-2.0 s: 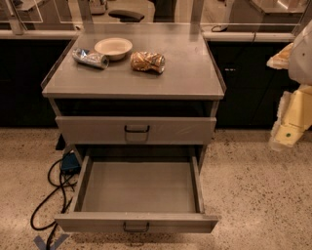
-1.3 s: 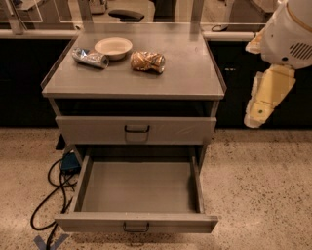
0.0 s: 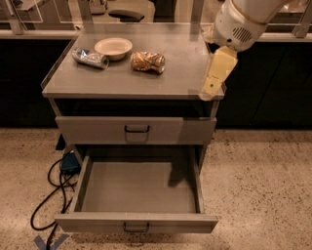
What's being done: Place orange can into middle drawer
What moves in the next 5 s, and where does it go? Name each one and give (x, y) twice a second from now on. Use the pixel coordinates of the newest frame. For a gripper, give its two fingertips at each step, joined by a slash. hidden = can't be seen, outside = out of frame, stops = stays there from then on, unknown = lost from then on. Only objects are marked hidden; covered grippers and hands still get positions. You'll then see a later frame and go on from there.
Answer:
crumpled orange can: (148, 62) (148, 62) (148, 62) (148, 62) (148, 62) (148, 62) (148, 62) (145, 62) (134, 63) stops
robot gripper: (204, 98)/(204, 38) (180, 96)/(176, 48) (143, 89)/(137, 54) (147, 85)/(145, 47) (151, 81)/(153, 40) (160, 76)/(166, 34) (159, 77)/(165, 36) (150, 84)/(153, 48) (142, 86)/(144, 57) (144, 87)/(145, 55) (145, 89)/(146, 51)

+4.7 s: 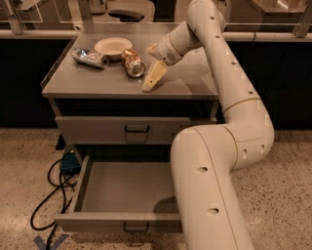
crumpled orange can: (133, 63) (132, 63) (131, 64) (130, 64) (129, 64) (129, 64) (129, 64) (126, 64) (122, 64) (122, 64) (127, 63)
robot gripper: (146, 89)/(147, 51) (144, 90)/(145, 52) (139, 89)/(140, 51) (134, 87)/(134, 49) (130, 87)/(131, 49) (129, 87)/(130, 50) (128, 85)/(130, 51) (126, 82)/(126, 55) (125, 78)/(126, 60) (127, 77)/(128, 60) (133, 77)/(134, 59)

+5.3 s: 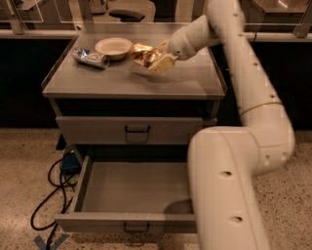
crumpled orange can: (145, 56) (191, 31) (224, 12) (217, 12) (219, 17) (228, 26) (239, 38) (235, 45) (233, 68) (223, 105) (217, 122)
robot gripper: (151, 70)/(152, 52) (194, 50)/(196, 29) (223, 33)/(225, 9) (217, 33)/(220, 9) (223, 40)/(226, 12) (234, 49)/(238, 19) (244, 60)/(248, 29) (240, 68)/(244, 37) (238, 92)/(242, 61) (227, 125)/(231, 98) (221, 140)/(225, 116)

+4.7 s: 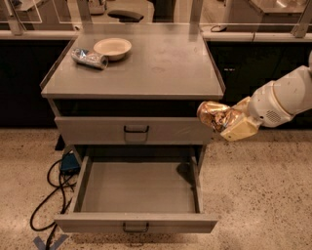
crumpled orange can: (219, 118) (215, 125) (211, 131) (200, 142) (191, 157) (187, 161) (178, 170) (171, 180) (171, 181) (171, 187) (171, 193)
robot gripper: (224, 136)/(228, 111) (220, 142)/(224, 118) (216, 148)/(219, 125) (205, 159)/(208, 138) (194, 172)/(197, 153) (191, 176)/(194, 157) (183, 185)/(185, 166) (175, 193)/(177, 175) (174, 195)/(176, 177) (175, 198)/(176, 175) (176, 201)/(176, 174)

